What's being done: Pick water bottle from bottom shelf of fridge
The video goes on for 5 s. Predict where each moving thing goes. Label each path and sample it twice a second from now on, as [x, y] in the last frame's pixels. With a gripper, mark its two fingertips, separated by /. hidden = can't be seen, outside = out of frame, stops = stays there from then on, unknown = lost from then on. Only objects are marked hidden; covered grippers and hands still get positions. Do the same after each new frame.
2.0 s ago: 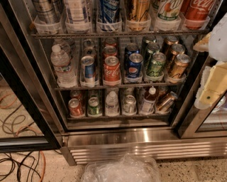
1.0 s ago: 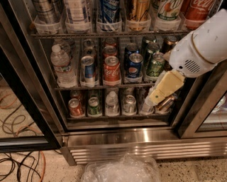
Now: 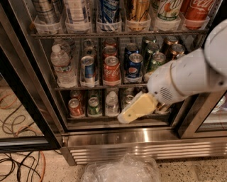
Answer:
robot gripper: [120, 120]/[145, 76] [104, 135]/[131, 93] [99, 140]/[128, 98] [93, 152]/[126, 110] [86, 175]/[122, 134] [89, 168]/[126, 133] [89, 165]/[127, 132] [94, 153]/[132, 127] [99, 142]/[137, 122] [100, 133]/[138, 118] [96, 130]/[133, 117]

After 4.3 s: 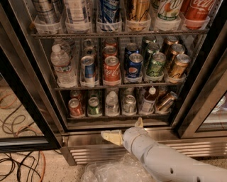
robot gripper: [102, 134]/[140, 118] [98, 131]/[135, 117] [94, 128]/[130, 116] [92, 124]/[124, 114] [94, 118]/[119, 112] [96, 114]/[115, 110] [97, 113]/[115, 110] [99, 113]/[116, 111] [99, 111]/[117, 108] [99, 108]/[117, 105] [100, 108]/[117, 105]

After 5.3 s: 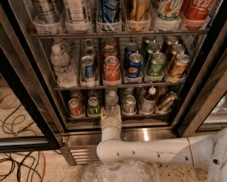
clear plastic water bottle: [112, 103] [114, 102] [115, 102] [117, 102] [118, 102] [118, 102] [117, 102] [120, 103] [122, 103] [126, 104] [131, 104]
robot gripper: [103, 108]/[118, 106] [105, 107]/[121, 106] [107, 106]/[124, 106] [107, 105]/[124, 105] [108, 103]/[124, 105] [109, 103]/[124, 105] [109, 103]/[123, 105] [111, 103]/[126, 106] [113, 103]/[129, 107] [116, 103]/[132, 108] [119, 104]/[137, 108]

